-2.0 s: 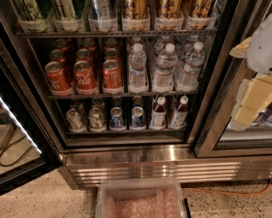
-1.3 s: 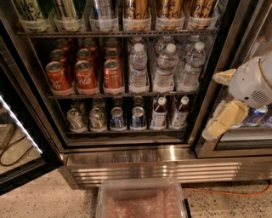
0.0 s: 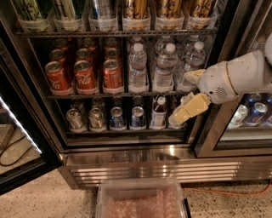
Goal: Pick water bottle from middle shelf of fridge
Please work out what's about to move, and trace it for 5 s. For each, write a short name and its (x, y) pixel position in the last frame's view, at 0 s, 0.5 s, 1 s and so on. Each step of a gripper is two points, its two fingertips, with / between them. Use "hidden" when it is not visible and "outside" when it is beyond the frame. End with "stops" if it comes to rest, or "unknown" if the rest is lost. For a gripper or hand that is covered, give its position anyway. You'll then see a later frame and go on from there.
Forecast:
robot gripper: (172, 122)/(184, 75) (165, 117)/(179, 71) (166, 110)/(182, 64) (168, 103)/(187, 59) (167, 98)/(185, 60) (167, 95)/(183, 60) (167, 92)/(184, 54) (166, 90)/(183, 51) (160, 90)/(178, 51) (155, 89)/(174, 52) (151, 90)/(171, 53)

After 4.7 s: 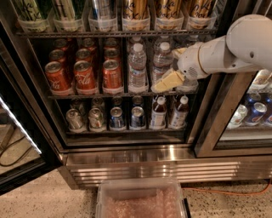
clear water bottle: (162, 66) (161, 66) (160, 67) (159, 69) (159, 70) (159, 70) (158, 67) (156, 64) (154, 61) (153, 59) (157, 54)
robot gripper: (153, 89)/(172, 52) (150, 90)/(170, 54) (150, 86)/(167, 57) (152, 79)/(164, 60) (154, 76)/(164, 61) (153, 75)/(164, 61) (152, 72)/(162, 57) (150, 68)/(160, 52) (148, 63)/(158, 48) (148, 62)/(157, 46) (151, 55)/(162, 38)

